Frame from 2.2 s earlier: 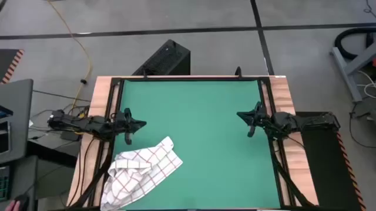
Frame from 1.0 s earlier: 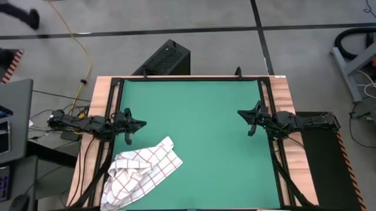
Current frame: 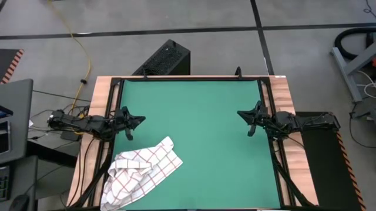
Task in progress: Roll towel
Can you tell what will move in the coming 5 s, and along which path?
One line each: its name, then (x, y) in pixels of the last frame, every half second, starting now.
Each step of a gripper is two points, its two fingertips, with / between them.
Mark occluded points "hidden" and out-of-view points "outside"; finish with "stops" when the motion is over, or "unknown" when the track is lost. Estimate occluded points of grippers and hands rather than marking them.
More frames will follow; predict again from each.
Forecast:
robot's left gripper: (145, 117)/(145, 117) (145, 116)/(145, 116) (142, 119)/(141, 122) (146, 129)/(147, 133) (134, 156)/(135, 159) (119, 171)/(120, 173) (117, 161)/(118, 164) (113, 167)/(114, 170) (111, 167)/(112, 170) (109, 167)/(110, 170) (111, 164)/(112, 168)
robot's right gripper: (236, 112)/(236, 111) (236, 113)/(236, 111) (235, 114)/(237, 104) (218, 119)/(220, 108) (205, 126)/(207, 115) stops

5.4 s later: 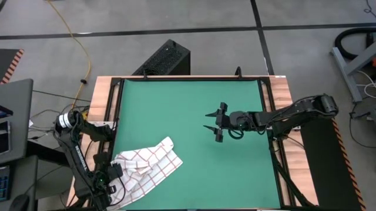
white checkered towel: (139, 172) (139, 172) (139, 172) (139, 172) (139, 172) (139, 172) (140, 171) (144, 167) (154, 155) (159, 148) (161, 146)
robot's left gripper: (112, 166)/(112, 166) (113, 160)/(113, 160) (129, 148)/(129, 148) (123, 158)/(123, 158) (113, 164)/(115, 169) (111, 160)/(113, 165) (119, 157)/(119, 157) (132, 148)/(132, 148) (147, 124)/(147, 124) (153, 119)/(153, 119) (156, 116)/(156, 116)
robot's right gripper: (203, 125)/(205, 115) (203, 125)/(205, 115) (196, 129)/(198, 119) (192, 137)/(192, 126) (192, 137)/(192, 126) (192, 137)/(192, 126) (181, 145)/(180, 134) (169, 153)/(167, 143) (165, 152)/(163, 140) (165, 142)/(166, 131) (165, 139)/(167, 128)

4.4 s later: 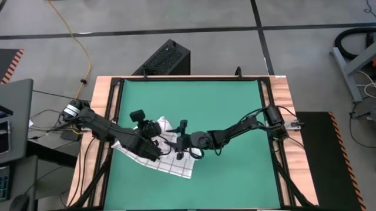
white checkered towel: (158, 149) (161, 147) (163, 146) (164, 145) (173, 126) (186, 95) (188, 77) (183, 83) (190, 67) (191, 63) (196, 99)
robot's left gripper: (152, 120)/(152, 120) (155, 116)/(155, 116) (158, 116)/(158, 116) (162, 116)/(162, 116) (160, 95)/(160, 95) (170, 74)/(170, 74) (164, 44)/(164, 44) (153, 58)/(153, 58) (150, 27)/(150, 27) (148, 45)/(148, 45) (152, 117)/(152, 117)
robot's right gripper: (164, 141)/(166, 130) (165, 141)/(166, 130) (167, 136)/(169, 127) (177, 130)/(178, 130) (200, 95)/(200, 94) (215, 62)/(215, 61) (221, 44)/(222, 44) (215, 63)/(215, 63) (232, 36)/(232, 36) (230, 50)/(230, 49) (223, 121)/(223, 121)

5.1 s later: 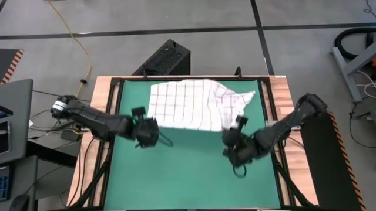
white checkered towel: (197, 106) (197, 115) (198, 114) (198, 113) (198, 111) (198, 110) (195, 109) (197, 113) (198, 115) stops
robot's left gripper: (152, 126)/(152, 126) (145, 123)/(145, 123) (144, 104)/(144, 104) (150, 99)/(150, 99) (151, 95)/(151, 95) (152, 96)/(152, 96) (148, 99)/(148, 99) (149, 106)/(149, 106) stops
robot's right gripper: (221, 131)/(221, 131) (219, 143)/(220, 138) (215, 156)/(217, 147) (205, 155)/(206, 146) (204, 150)/(205, 142) (209, 144)/(209, 143) (226, 117)/(226, 117) (214, 153)/(213, 150) (223, 158)/(223, 151) (228, 156)/(228, 150) (231, 149)/(231, 148)

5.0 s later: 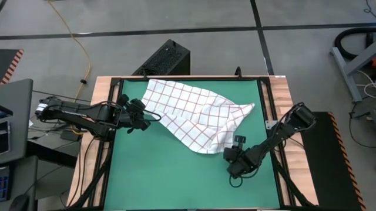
white checkered towel: (199, 115) (196, 116) (194, 126) (195, 140) (193, 140) (193, 134) (192, 130) stops
robot's left gripper: (146, 106)/(146, 106) (146, 121)/(146, 121) (138, 151)/(138, 151) (145, 168)/(145, 168) (135, 143)/(135, 143) (139, 126)/(139, 126) (141, 111)/(141, 111) (146, 111)/(146, 111) (146, 113)/(146, 113) (147, 114)/(148, 118) (146, 125)/(147, 132)
robot's right gripper: (231, 149)/(231, 148) (241, 143)/(241, 143) (254, 157)/(254, 157) (251, 176)/(251, 176) (237, 151)/(237, 151) (246, 127)/(246, 127) (248, 113)/(248, 113) (256, 114)/(256, 114) (250, 116)/(250, 116) (250, 117)/(253, 112) (241, 127)/(244, 121)

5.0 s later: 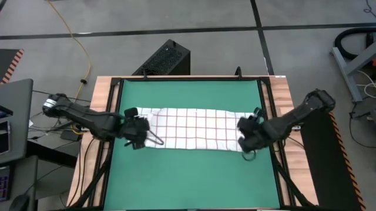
white checkered towel: (193, 130) (193, 130) (193, 130) (193, 130) (193, 130) (193, 130) (193, 129) (192, 127) (188, 125) (187, 105) (186, 72)
robot's left gripper: (146, 125)/(147, 132) (150, 140)/(150, 147) (143, 142)/(143, 149) (134, 141)/(134, 148) (134, 138)/(134, 144) (134, 140)/(134, 142) (134, 140)/(134, 141) (131, 131)/(131, 131) (136, 120)/(136, 120) (133, 85)/(133, 85) (117, 70)/(117, 70)
robot's right gripper: (241, 127)/(244, 121) (241, 152)/(242, 146) (242, 157)/(243, 150) (242, 157)/(243, 151) (240, 153)/(241, 147) (245, 153)/(245, 147) (248, 152)/(249, 147) (252, 140)/(252, 140) (235, 122)/(235, 121) (244, 78)/(244, 78) (254, 65)/(254, 65)

